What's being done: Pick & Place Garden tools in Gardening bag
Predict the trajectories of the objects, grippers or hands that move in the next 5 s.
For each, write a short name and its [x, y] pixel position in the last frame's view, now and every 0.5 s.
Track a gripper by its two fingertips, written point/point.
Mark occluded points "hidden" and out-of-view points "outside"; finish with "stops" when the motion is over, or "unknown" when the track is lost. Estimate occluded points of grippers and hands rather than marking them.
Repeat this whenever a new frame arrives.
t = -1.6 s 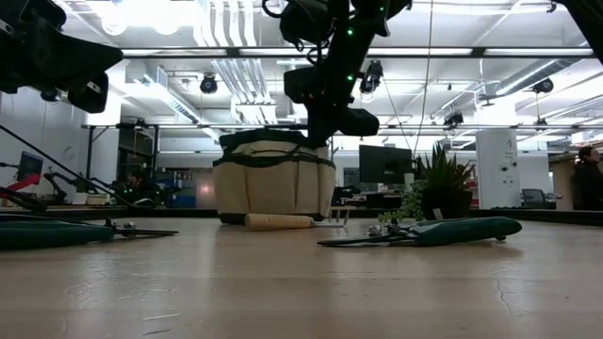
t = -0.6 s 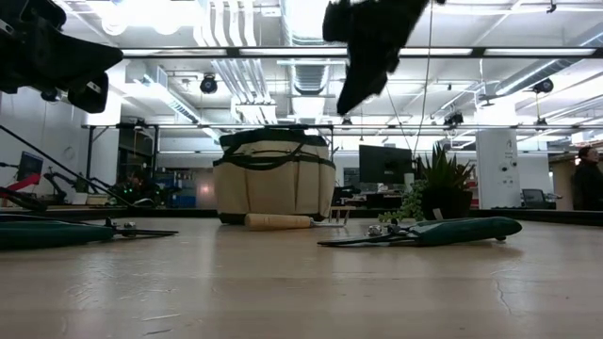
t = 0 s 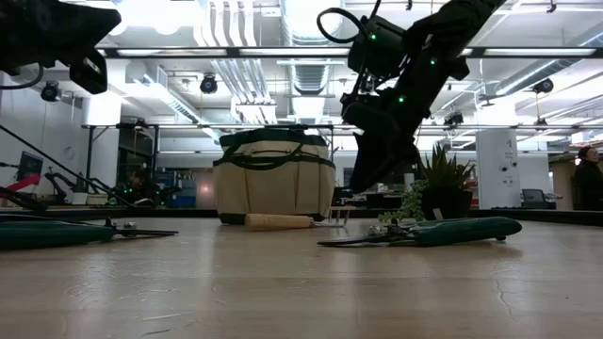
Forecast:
wooden-handled hand cultivator: [295, 220] [300, 221] [305, 221] [305, 218] [287, 200] [269, 167] [252, 134] [244, 116] [242, 110] [239, 107] [237, 103]
robot's left gripper: [121, 24]/[121, 24] [121, 24]/[121, 23] [121, 24]/[121, 23] [121, 23]/[121, 22] [131, 38]/[126, 31] [152, 28]/[144, 25] [193, 18]/[188, 19] [233, 20]/[232, 24] [244, 43]/[243, 49] [244, 46]/[244, 49] [244, 48]/[244, 48]
robot's right gripper: [352, 189]/[358, 190] [342, 209]/[348, 210] [348, 217]/[350, 217] [349, 215]/[349, 215] [319, 169]/[319, 169] [294, 127]/[294, 127] [279, 94]/[279, 94] [273, 74]/[273, 74] [270, 68]/[270, 68] stops

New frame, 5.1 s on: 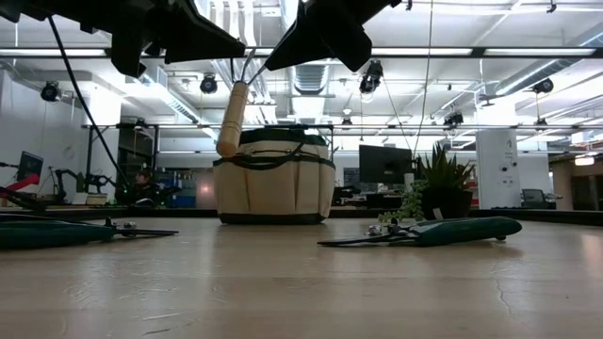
wooden-handled hand cultivator: [236, 103] [225, 116] [213, 127] [200, 136] [205, 132] [213, 125] [215, 134] [221, 147] [230, 164] [232, 165] [234, 158]
robot's left gripper: [244, 48]/[244, 49] [237, 55]/[237, 55] [203, 66]/[203, 66] [198, 83]/[198, 84] [209, 82]/[209, 82] [216, 77]/[217, 77] [219, 81]/[219, 81] [221, 103]/[221, 104] [234, 126]/[234, 128] [235, 126]/[235, 128] [236, 103]/[236, 105]
robot's right gripper: [269, 66]/[269, 66] [272, 73]/[275, 65] [287, 89]/[289, 80] [287, 89]/[290, 80] [295, 98]/[297, 89] [300, 103]/[302, 94] stops

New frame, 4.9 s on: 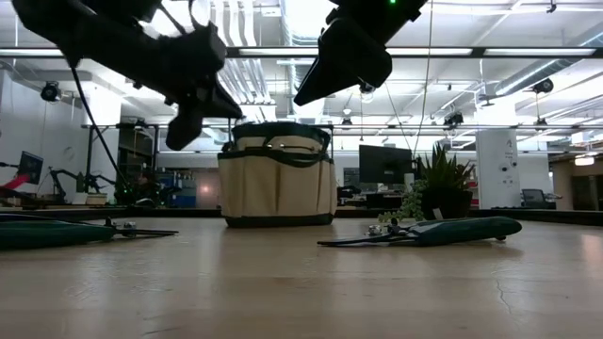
green-handled pruning shears: [424, 232] [424, 232] [424, 232] [424, 232] [424, 232] [424, 232] [424, 232] [426, 234] [393, 176] [364, 124] [338, 79]
robot's left gripper: [239, 109]/[239, 111] [241, 95]/[240, 97] [246, 80]/[247, 91] [257, 43]/[264, 39] outside [270, 0]/outside [270, 2]/outside [270, 6]/outside [270, 16]/outside [277, 37]/[280, 11] [300, 36]/[303, 4]
robot's right gripper: [298, 102]/[301, 93] [297, 101]/[300, 92] [298, 102]/[301, 93] [367, 124]/[358, 121] [501, 182]/[469, 182] [516, 210]/[478, 205] [513, 240]/[479, 231] [492, 241]/[485, 239] [470, 212]/[463, 210] [398, 100]/[393, 97] [366, 63]/[361, 59]

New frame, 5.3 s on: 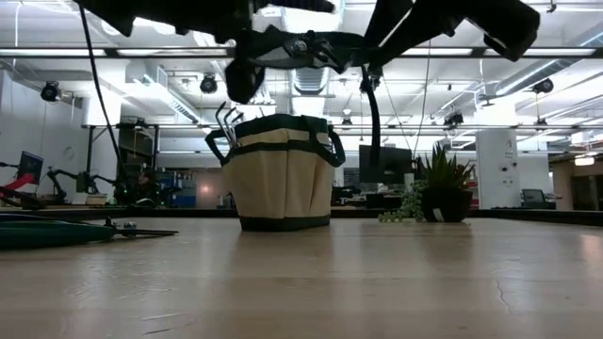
green-handled pruning shears: [322, 52] [318, 59] [314, 66] [310, 66] [309, 56] [301, 17] [293, 10] [284, 3] [282, 2] [291, 5] [301, 10]
robot's left gripper: [328, 48]/[334, 16] [335, 56]/[343, 27] [336, 51]/[339, 39] [334, 57]/[338, 47] [322, 28]/[327, 22] outside outside outside outside outside outside
robot's right gripper: [366, 64]/[361, 60] [362, 62]/[358, 57] [362, 62]/[358, 58] [364, 63]/[356, 54] [385, 38]/[382, 35] [366, 24]/[369, 24] outside outside outside outside outside

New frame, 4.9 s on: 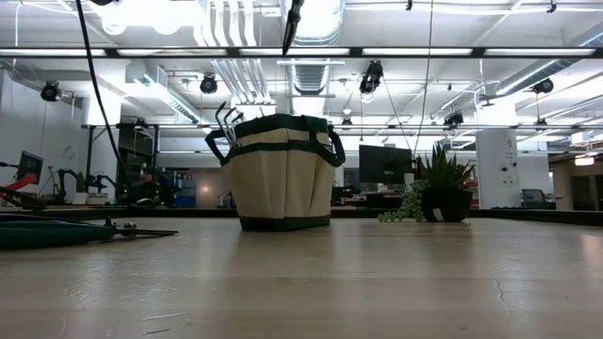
green-handled pruning shears: [297, 7] [318, 23] [333, 55] [346, 37] [366, 66] [360, 89] [340, 99] [336, 89] [334, 122] [324, 150] [323, 155]
robot's right gripper: outside outside [335, 13]/[337, 14] [352, 5]/[352, 6] [379, 33]/[380, 34] [368, 51]/[369, 52] [348, 60]/[349, 61] [345, 51]/[346, 52] [338, 85]/[339, 86] [330, 116]/[331, 116] [327, 110]/[328, 110]

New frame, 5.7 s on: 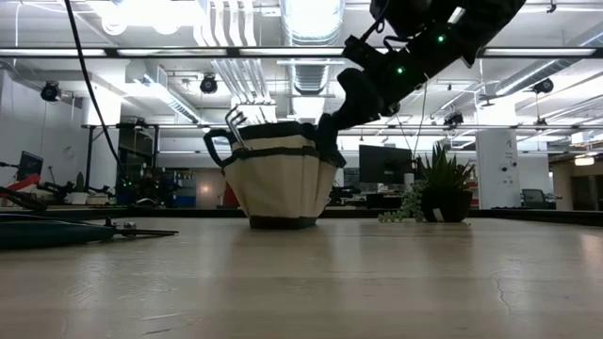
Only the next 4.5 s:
beige canvas gardening bag: [279, 174] [278, 174] [277, 174] [277, 174] [277, 174] [277, 174] [286, 172] [307, 166] [316, 168] [323, 170]
wooden-handled hand cultivator: [249, 151] [248, 151] [243, 151] [240, 152] [240, 152] [240, 152] [247, 146] [263, 131] [273, 128] [281, 127]
green-handled pruning shears: [321, 162] [321, 165] [326, 164] [328, 163] [328, 163] [328, 163] [337, 168] [356, 182] [356, 178] [356, 175]
robot's right gripper: [328, 132]/[329, 132] [328, 140]/[331, 139] [326, 123]/[336, 124] [321, 83]/[328, 91] [286, 106]/[291, 108] [263, 132]/[269, 129] [274, 140]/[274, 140] [301, 137]/[301, 137] [301, 134]/[301, 134] [313, 137]/[311, 137]

